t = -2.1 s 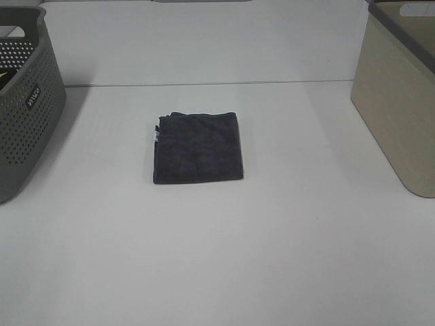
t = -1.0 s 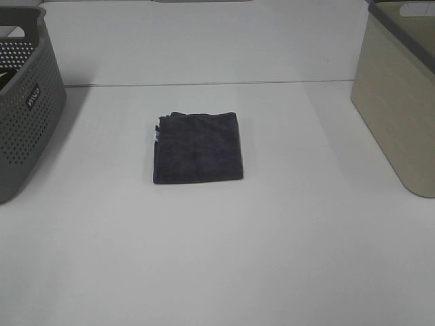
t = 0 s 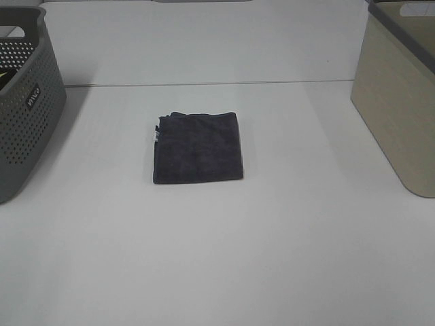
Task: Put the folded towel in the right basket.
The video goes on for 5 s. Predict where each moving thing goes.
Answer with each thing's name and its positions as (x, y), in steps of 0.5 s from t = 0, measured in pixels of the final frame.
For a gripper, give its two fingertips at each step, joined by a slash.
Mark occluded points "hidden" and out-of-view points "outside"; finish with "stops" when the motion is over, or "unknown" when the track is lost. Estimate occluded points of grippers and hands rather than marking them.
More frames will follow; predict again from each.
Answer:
black robot gripper: outside outside outside outside outside outside (338, 63)/(378, 72) (273, 91)/(303, 97) (240, 120)/(267, 131) (220, 140)/(246, 150) (217, 149)/(228, 152)

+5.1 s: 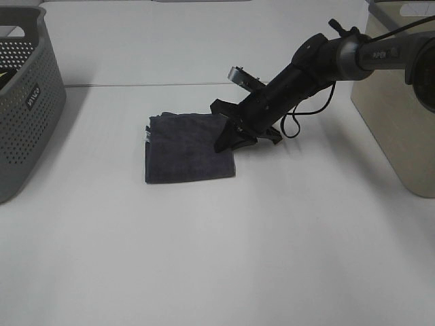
dark folded towel: (190, 148) (246, 92) (303, 37) (376, 21) (431, 37) hidden hidden hidden hidden hidden hidden

